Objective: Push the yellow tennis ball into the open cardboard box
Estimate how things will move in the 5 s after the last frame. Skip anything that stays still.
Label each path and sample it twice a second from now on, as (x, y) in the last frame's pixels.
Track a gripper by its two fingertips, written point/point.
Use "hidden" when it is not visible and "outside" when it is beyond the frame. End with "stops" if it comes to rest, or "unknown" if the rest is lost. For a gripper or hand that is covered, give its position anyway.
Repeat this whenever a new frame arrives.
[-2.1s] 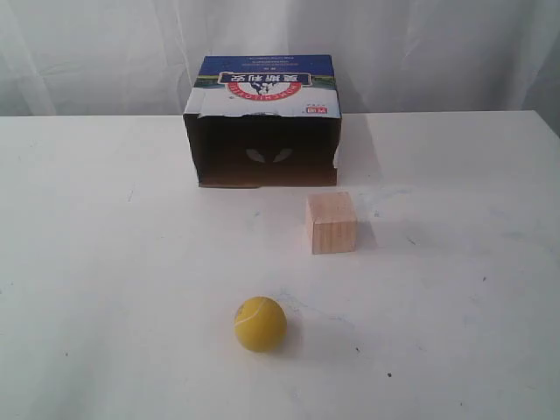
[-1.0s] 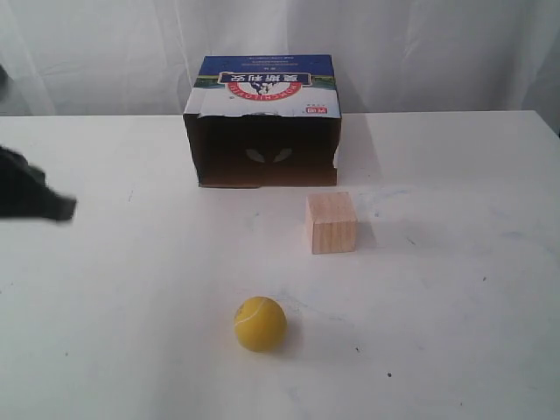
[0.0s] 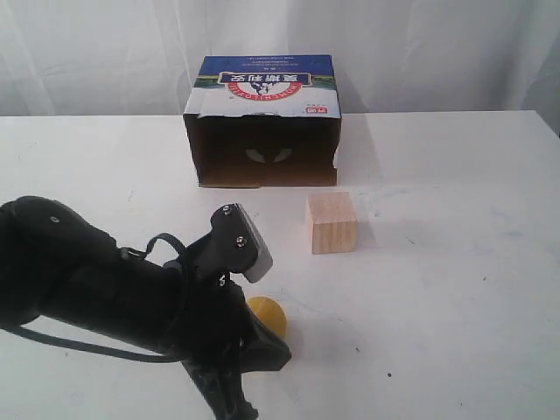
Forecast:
yellow tennis ball: (260, 324) (260, 322) (257, 315) (248, 304) (233, 297) (204, 298) (169, 297) (156, 290) (156, 284) (154, 281) (144, 284)
robot's left gripper: (284, 359)/(286, 363) (261, 339)/(263, 342) (248, 315)/(250, 318) (237, 297)/(239, 299) (221, 270)/(223, 272) (197, 231)/(200, 232) (147, 284)/(150, 285) (138, 277)/(142, 278) (146, 268)/(150, 269) (160, 250)/(163, 251) (94, 288)/(98, 288)

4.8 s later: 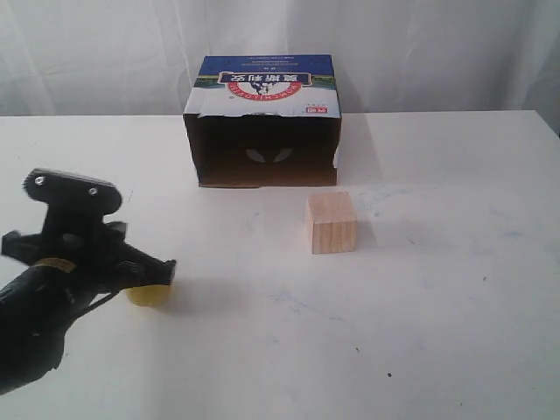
yellow tennis ball: (148, 283) (139, 285) (157, 277) (169, 267) (177, 253) (195, 236) (218, 216) (235, 191) (235, 186) (259, 187) (274, 182)
robot's left gripper: (124, 227)/(128, 228) (118, 295)/(122, 295) (131, 293)/(135, 293) (138, 292)/(142, 293) (141, 284)/(144, 284) (130, 264)/(133, 265) (178, 280)/(181, 281) (254, 195)/(256, 196) (225, 157)/(227, 159) (217, 254)/(219, 256) (228, 126)/(231, 127)

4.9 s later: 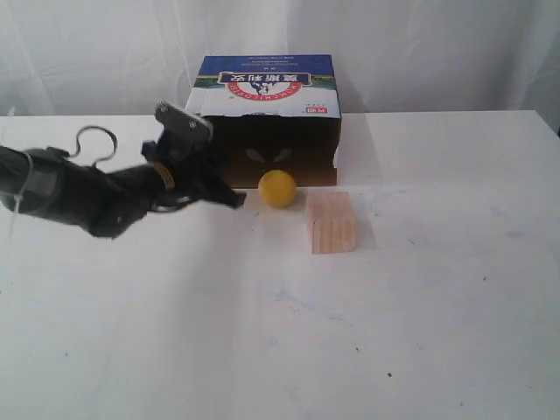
yellow tennis ball: (277, 189) (259, 152) (240, 115) (246, 121) (275, 127) (274, 125) (257, 122) (240, 119) (229, 121) (237, 127) (246, 132)
robot's left gripper: (233, 160)/(236, 162) (228, 219)/(231, 221) (69, 210)/(72, 211) outside outside outside outside outside outside outside outside

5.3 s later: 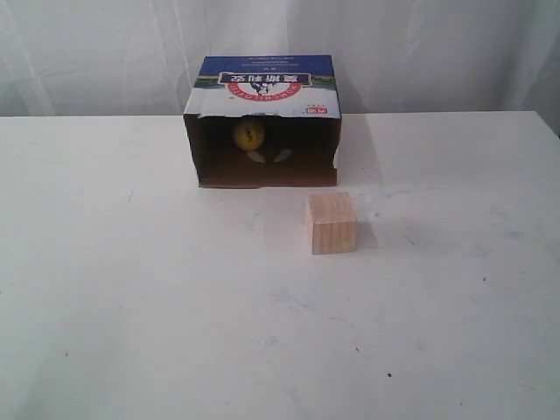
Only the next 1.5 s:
yellow tennis ball: (248, 135) (231, 140) (239, 140) (245, 141)

